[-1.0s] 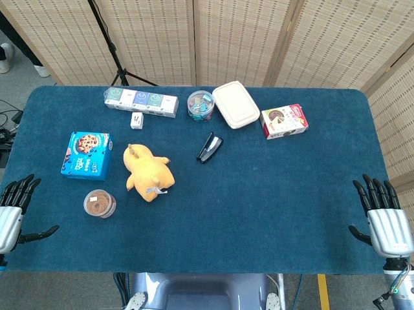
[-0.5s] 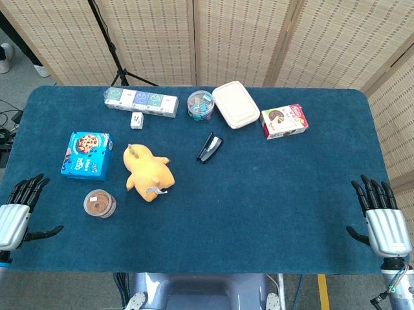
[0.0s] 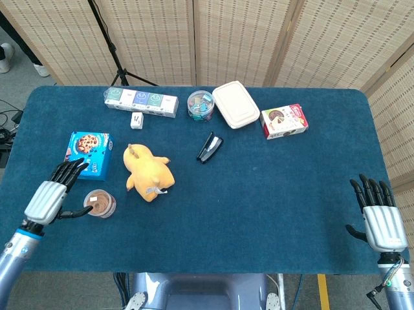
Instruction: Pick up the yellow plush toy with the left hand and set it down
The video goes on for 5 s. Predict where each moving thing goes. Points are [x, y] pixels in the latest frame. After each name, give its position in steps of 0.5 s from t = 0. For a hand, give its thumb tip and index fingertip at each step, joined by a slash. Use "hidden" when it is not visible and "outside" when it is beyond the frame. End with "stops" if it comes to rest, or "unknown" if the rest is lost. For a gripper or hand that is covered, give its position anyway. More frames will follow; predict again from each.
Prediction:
yellow plush toy: [148, 172] [148, 172] [149, 173] [152, 174] [156, 177] [155, 176] [147, 170] [142, 164] [143, 164] [151, 170] [152, 171]
left hand: [92, 207]/[89, 163] [131, 172]/[131, 133] [155, 177]/[159, 144] [172, 190]/[179, 156] [184, 212]/[198, 176] [182, 212]/[196, 176] [167, 186]/[172, 153] [158, 172]/[159, 139] [156, 168]/[159, 133] [156, 172]/[162, 137] [162, 178]/[167, 145]
right hand: [346, 225]/[351, 180] [345, 223]/[351, 178] [349, 222]/[355, 177] [351, 221]/[358, 176] [350, 222]/[356, 177] [349, 222]/[356, 178] [347, 223]/[353, 178] [345, 224]/[350, 179] stops

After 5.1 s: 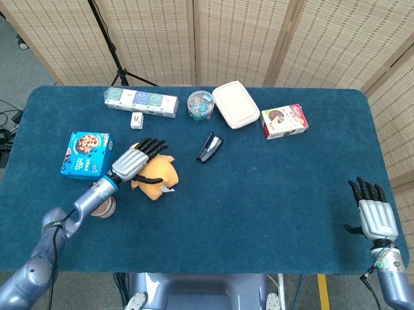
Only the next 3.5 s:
yellow plush toy: [153, 171] [156, 175] [156, 176] [151, 171] [145, 162] [143, 159] [149, 164] [150, 166]
left hand: [163, 180]/[168, 147] [169, 204]/[182, 167] [169, 213]/[186, 176] [161, 194]/[171, 159] [150, 173]/[152, 139] [145, 167]/[147, 133] [148, 170]/[152, 134] [123, 170]/[124, 130]

